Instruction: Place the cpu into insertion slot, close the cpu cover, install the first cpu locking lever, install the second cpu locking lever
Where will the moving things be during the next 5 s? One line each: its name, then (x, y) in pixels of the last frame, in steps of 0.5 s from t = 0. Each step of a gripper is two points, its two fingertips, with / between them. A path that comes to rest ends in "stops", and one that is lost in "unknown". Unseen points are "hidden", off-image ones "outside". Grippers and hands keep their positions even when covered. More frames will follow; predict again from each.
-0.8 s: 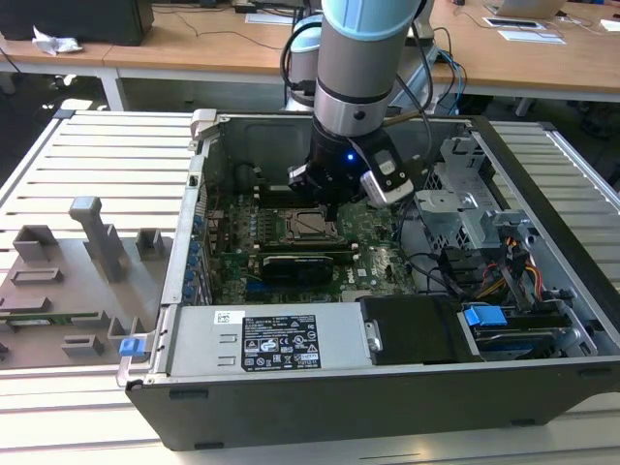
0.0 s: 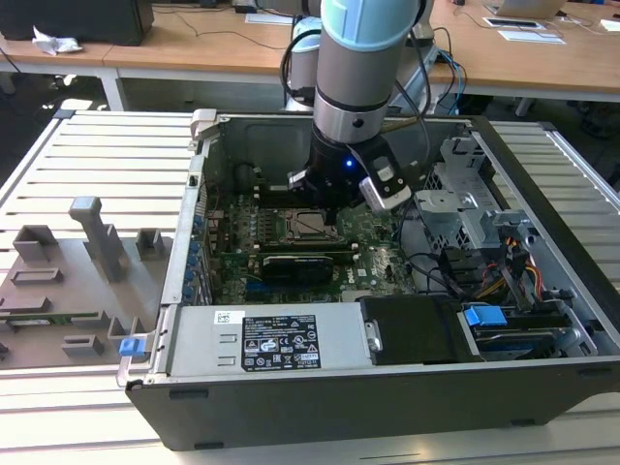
gripper: (330, 222)/(329, 222) (329, 226)/(329, 226) (329, 230)/(328, 230) (324, 231)/(324, 231) (308, 234)/(308, 234) (297, 237)/(296, 237) (290, 241)/(289, 241) stops

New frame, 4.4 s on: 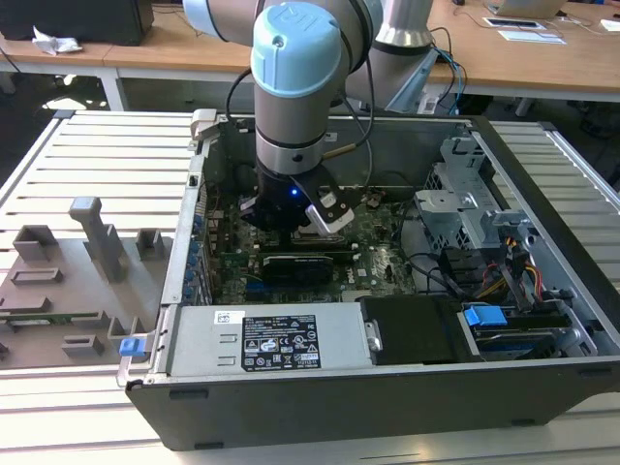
metal CPU locking lever: hidden hidden hidden hidden (298, 233) (303, 234) (308, 236) (313, 237) stops
gripper: (286, 241)/(286, 241) (286, 241)/(285, 241) (286, 236)/(285, 236) (287, 235)/(287, 235) (302, 234)/(301, 235) (318, 234)/(318, 234) (329, 235)/(329, 235) (336, 234)/(336, 234) (336, 233)/(336, 233) (333, 230)/(333, 230) (329, 229)/(328, 229)

